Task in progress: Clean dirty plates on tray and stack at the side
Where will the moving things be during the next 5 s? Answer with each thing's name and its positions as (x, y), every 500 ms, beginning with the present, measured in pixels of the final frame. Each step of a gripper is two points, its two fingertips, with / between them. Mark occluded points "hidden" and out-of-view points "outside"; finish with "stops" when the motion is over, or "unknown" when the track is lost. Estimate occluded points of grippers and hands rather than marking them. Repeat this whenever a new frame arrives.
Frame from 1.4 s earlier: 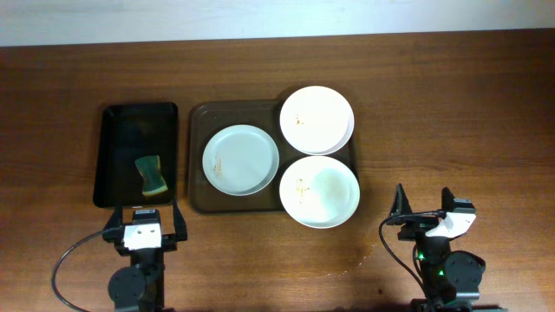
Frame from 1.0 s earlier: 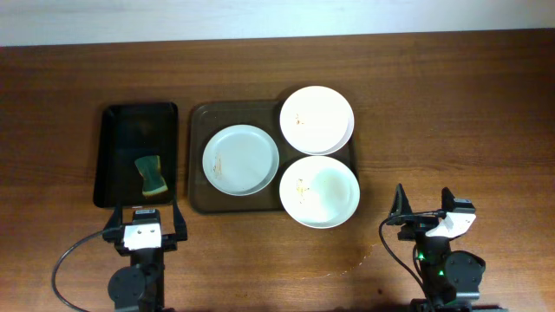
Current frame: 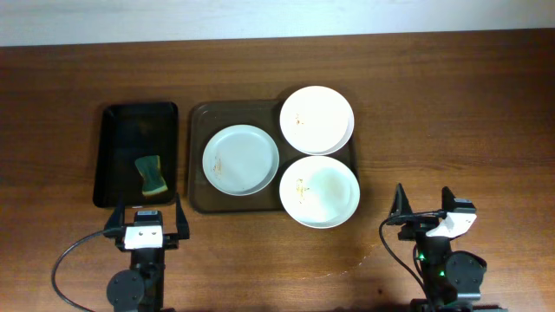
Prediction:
green and yellow sponge: (151, 175) (151, 175) (151, 175) (151, 175) (151, 175) (152, 176) (163, 178) (206, 168) (218, 156) (222, 147) (219, 152)
pale blue plate: (240, 159) (240, 159) (240, 159) (239, 160) (237, 161) (235, 161) (235, 161) (236, 163) (234, 147) stops
robot's left gripper: (125, 196)/(175, 194) (120, 147)/(174, 153) (148, 114)/(190, 120) (124, 127)/(169, 118) (109, 141)/(152, 130) (140, 172)/(153, 165) (159, 173)/(159, 173) (220, 152)/(220, 152) (221, 146)/(221, 146) stops
robot's right gripper: (400, 185)/(442, 188) (411, 179)/(458, 181) (395, 121)/(440, 127) (267, 140)/(287, 140) (270, 156)/(270, 156) (270, 156)/(270, 156) (270, 156)/(270, 156) (271, 152)/(271, 152) (269, 150)/(269, 150) stops

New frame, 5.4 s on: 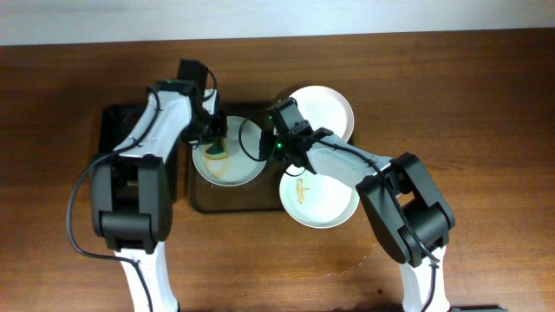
green and yellow sponge: (216, 147) (164, 123) (147, 115) (147, 115) (154, 111) (160, 109) (177, 111) (214, 135) (245, 153) (237, 163) (238, 172)
pale blue plate: (230, 151) (243, 125) (319, 111) (408, 118) (413, 146) stops
pale green plate: (319, 192) (319, 192) (319, 192) (319, 192) (319, 192) (278, 177) (251, 167) (250, 163) (250, 159) (248, 162) (247, 165)
robot's left gripper: (219, 140)/(219, 140) (146, 109)/(146, 109) (145, 109)/(145, 109) (145, 109)/(145, 109) (156, 104)/(156, 104) (159, 102)/(159, 102) (175, 103)/(175, 103) (215, 121)/(215, 121) (252, 148)/(252, 148) (260, 158)/(260, 158) (243, 167)/(243, 167)
robot's right gripper: (264, 146)/(265, 146) (276, 122)/(276, 122) (270, 124)/(270, 124) (456, 141)/(456, 142) (361, 189)/(372, 194) (325, 201)/(326, 201) (279, 160)/(291, 163) (285, 166)/(286, 166) stops

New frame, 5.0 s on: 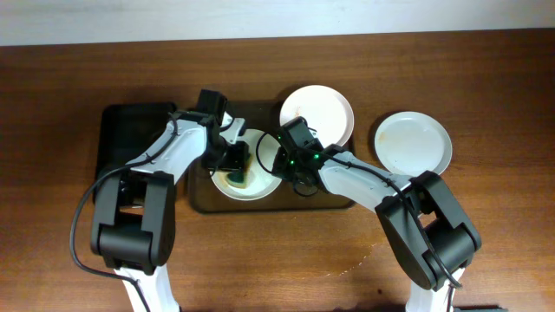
green and yellow sponge: (238, 172) (220, 150) (199, 118) (199, 117) (199, 115) (200, 114) (200, 114) (202, 116) (220, 123) (247, 143) (257, 157)
pale green plate: (247, 165) (245, 161) (269, 154) (331, 128) (385, 132) (406, 141) stops
pinkish white plate: (317, 120) (317, 120) (317, 120) (317, 120) (317, 120) (314, 123) (289, 151) (265, 164) (261, 153) (263, 146) (263, 148)
robot's left gripper: (243, 167)/(243, 167) (221, 141)/(221, 141) (196, 107)/(196, 107) (198, 108)/(198, 108) (198, 104)/(198, 104) (198, 104)/(198, 104) (199, 104)/(199, 104) (201, 108)/(201, 108) (215, 109)/(215, 109) (248, 157)/(248, 157) (236, 141)/(236, 141)
robot's right gripper: (283, 167)/(283, 167) (282, 167)/(282, 167) (306, 147)/(306, 147) (314, 137)/(314, 137) (445, 160)/(445, 161) (333, 135)/(349, 141) (302, 174)/(314, 177) (298, 152)/(298, 152) (296, 158)/(296, 158) (298, 155)/(299, 155) (298, 153)/(299, 153)

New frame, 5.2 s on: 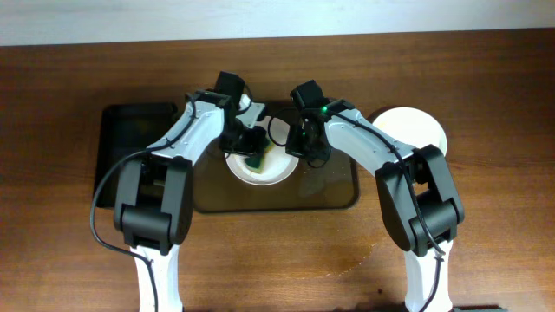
green and yellow sponge: (257, 159) (230, 136) (203, 114) (177, 91) (177, 88) (177, 87) (142, 146) stops
pinkish white plate: (262, 151) (278, 136) (295, 122) (311, 107) (421, 127) (405, 139) stops
robot's left gripper: (263, 152)/(263, 152) (237, 130)/(237, 130) (174, 81)/(174, 81) (177, 79)/(177, 79) (176, 76)/(176, 76) (176, 74)/(176, 74) (124, 131)/(145, 126) (181, 78)/(225, 75) (188, 78)/(232, 77) stops
robot's right gripper: (298, 153)/(298, 153) (300, 153)/(300, 153) (329, 129)/(329, 129) (340, 118)/(340, 118) (465, 139)/(465, 139) (419, 137)/(448, 149) (360, 124)/(396, 130) (397, 119)/(450, 124) (429, 131)/(487, 136) (385, 190)/(428, 187) (384, 190)/(427, 187)

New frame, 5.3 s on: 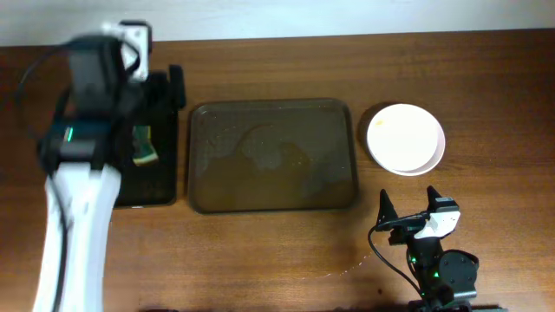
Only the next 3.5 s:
robot's left gripper: (131, 72)/(182, 73) (126, 182)/(177, 181) (135, 198)/(184, 197) stops

